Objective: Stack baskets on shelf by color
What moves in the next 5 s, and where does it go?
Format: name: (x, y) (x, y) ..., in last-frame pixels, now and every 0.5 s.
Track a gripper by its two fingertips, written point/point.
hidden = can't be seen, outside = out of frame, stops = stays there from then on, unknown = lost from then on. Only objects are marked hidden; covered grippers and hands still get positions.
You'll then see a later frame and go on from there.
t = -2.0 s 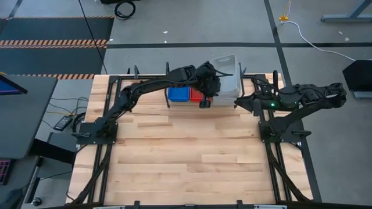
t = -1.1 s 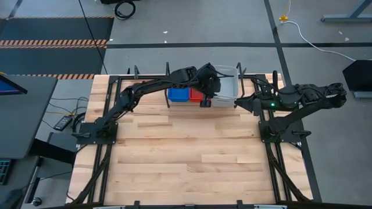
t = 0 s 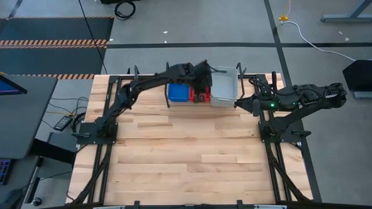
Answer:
robot's left gripper: (205, 88)/(205, 92) (208, 92)/(208, 95) (212, 91)/(212, 94) (216, 105)/(216, 108) (220, 109)/(219, 112) (221, 100)/(221, 103) (224, 103)/(224, 107) (217, 104)/(217, 104) (212, 126)/(212, 126) (189, 128)/(189, 128) (165, 127)/(165, 127)
robot's right gripper: (234, 103)/(236, 101) (233, 105)/(235, 103) (232, 105)/(234, 103) (234, 109)/(237, 107) (234, 111)/(237, 109) (234, 111)/(237, 109) (235, 113)/(237, 108) (245, 103)/(245, 102) (239, 116)/(239, 116) (239, 120)/(239, 120) (235, 116)/(235, 116)

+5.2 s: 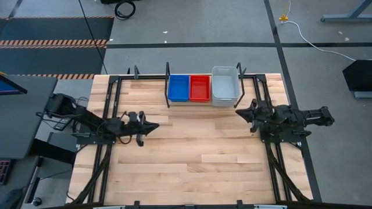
robot's left gripper: (160, 125)/(160, 125) (155, 128)/(155, 128) (147, 118)/(147, 118) stops

